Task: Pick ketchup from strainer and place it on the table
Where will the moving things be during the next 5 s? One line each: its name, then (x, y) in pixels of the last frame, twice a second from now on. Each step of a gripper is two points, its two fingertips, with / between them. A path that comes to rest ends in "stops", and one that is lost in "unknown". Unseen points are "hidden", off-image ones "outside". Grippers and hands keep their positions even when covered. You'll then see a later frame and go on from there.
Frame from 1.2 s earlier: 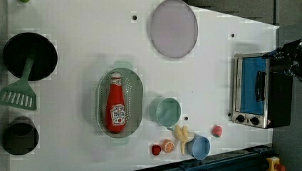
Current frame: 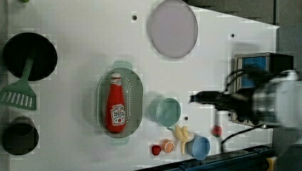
red ketchup bottle: (115, 105) (115, 105) (115, 105) (115, 105) (115, 104) (115, 103) (121, 104) (139, 95) (177, 70) (228, 43) (238, 53)
black robot gripper: (190, 99)/(206, 100) (164, 105)/(180, 106) (138, 111)/(153, 111) (112, 117)/(127, 117) (109, 116)/(122, 116) (107, 114)/(117, 115) (110, 115)/(119, 116) (126, 105)/(136, 107) (164, 77)/(174, 79) (216, 48)/(227, 50) (229, 56)/(238, 59)

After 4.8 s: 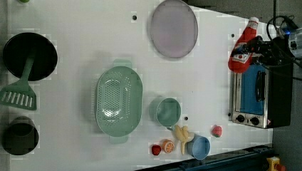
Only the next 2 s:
red ketchup bottle: (243, 48) (231, 61) (213, 71) (198, 77) (198, 79)
black robot gripper: (233, 51)/(243, 53) (222, 64)/(231, 66) (204, 75)/(213, 77) (191, 80)/(201, 84) (193, 80)/(207, 89)

